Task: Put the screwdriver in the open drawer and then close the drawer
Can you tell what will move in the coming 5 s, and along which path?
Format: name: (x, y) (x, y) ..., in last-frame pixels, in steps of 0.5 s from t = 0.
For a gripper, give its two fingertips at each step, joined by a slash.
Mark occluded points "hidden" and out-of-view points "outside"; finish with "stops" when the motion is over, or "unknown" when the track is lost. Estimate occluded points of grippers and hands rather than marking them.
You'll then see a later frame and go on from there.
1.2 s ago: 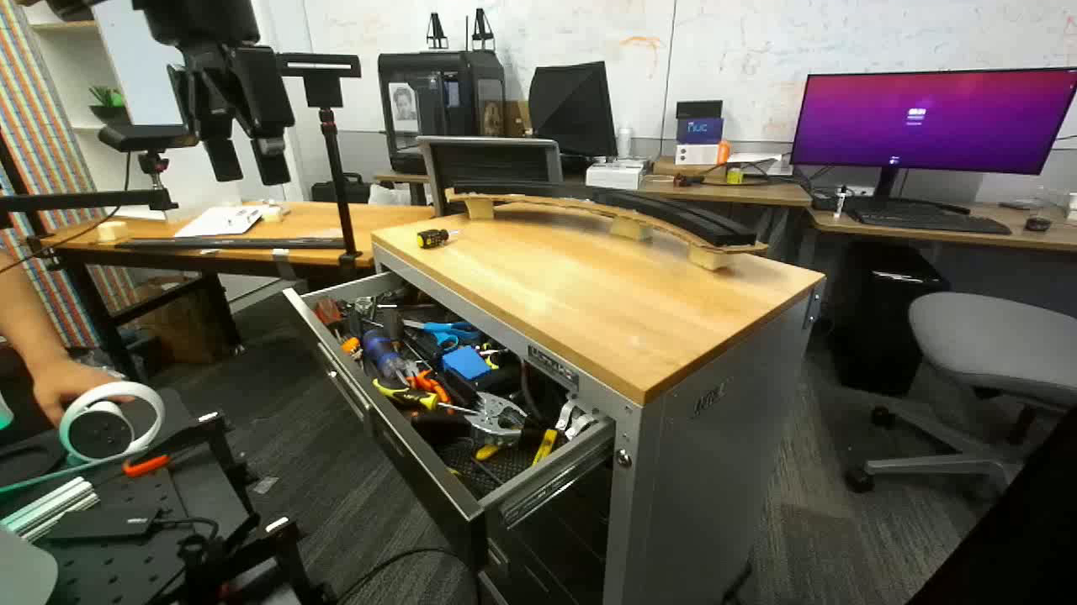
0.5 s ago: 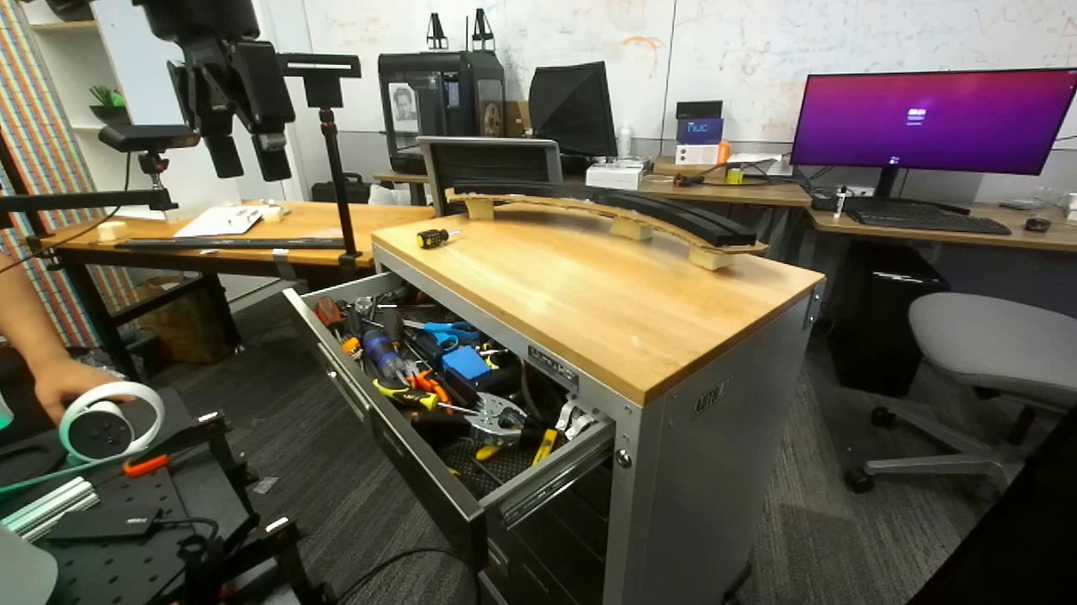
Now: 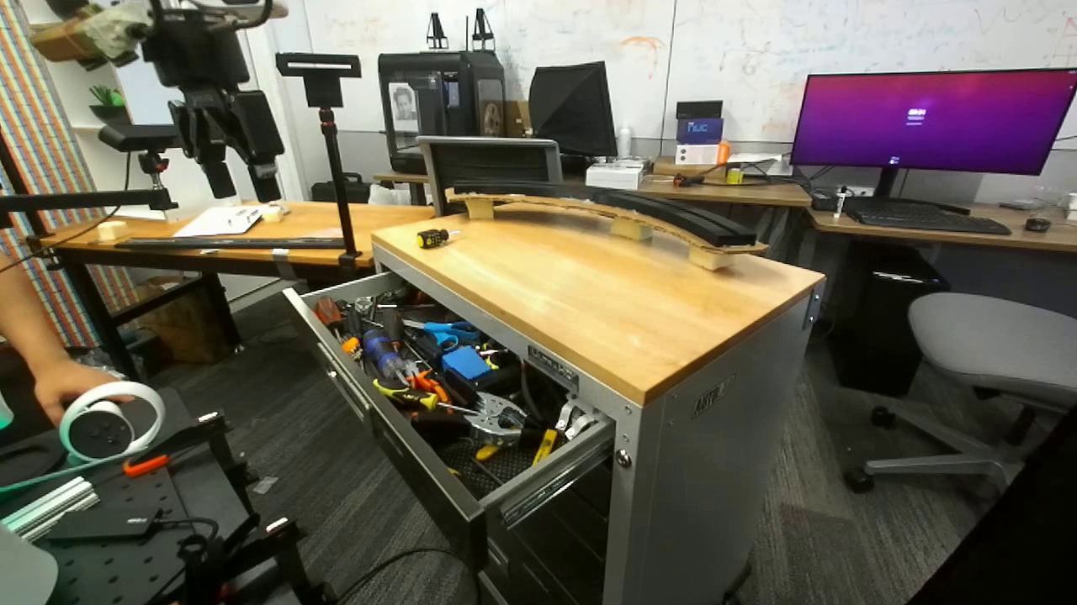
yellow and black stubby screwdriver: (436, 239) (436, 239) (436, 239) (436, 239) (436, 239) (436, 239) (436, 239) (436, 239) (436, 239) (435, 239) (413, 239)
gripper: (273, 201)/(231, 199) (262, 220)/(226, 219) (273, 228)/(239, 223) (340, 195)/(307, 186) (386, 191)/(354, 182) (419, 196)/(386, 192) (417, 200)/(385, 196) (422, 208)/(388, 207) (451, 220)/(419, 224) (451, 236)/(433, 237) (430, 238)/(416, 238)

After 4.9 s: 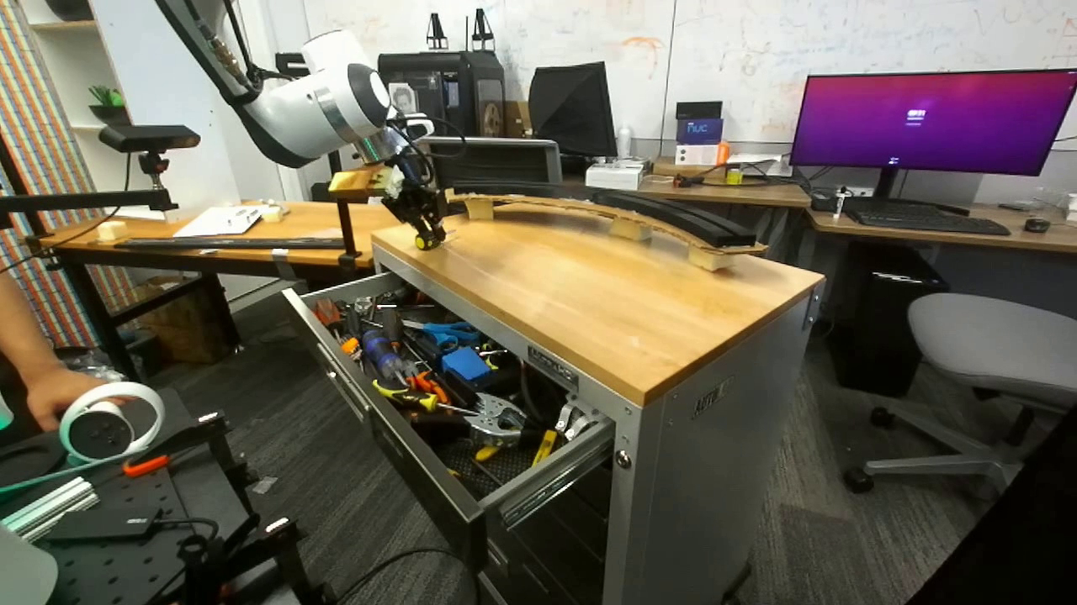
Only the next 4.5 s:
yellow and black stubby screwdriver: (433, 239) (378, 246) (359, 263) (364, 285) (369, 307) (371, 313) (390, 307) hidden hidden hidden
black metal tool drawer: (443, 397) (443, 397) (443, 397) (443, 397) (443, 397) (444, 397) (464, 388) (490, 376) (514, 363) (520, 360)
gripper: (442, 237)/(429, 238) (367, 242)/(350, 243) (387, 224)/(353, 232) (345, 288)/(296, 294) (277, 344)/(251, 343) (270, 364)/(269, 364) (313, 335)/(313, 336) (363, 308)/(362, 308) (387, 279)/(386, 279) (397, 274)/(377, 290)

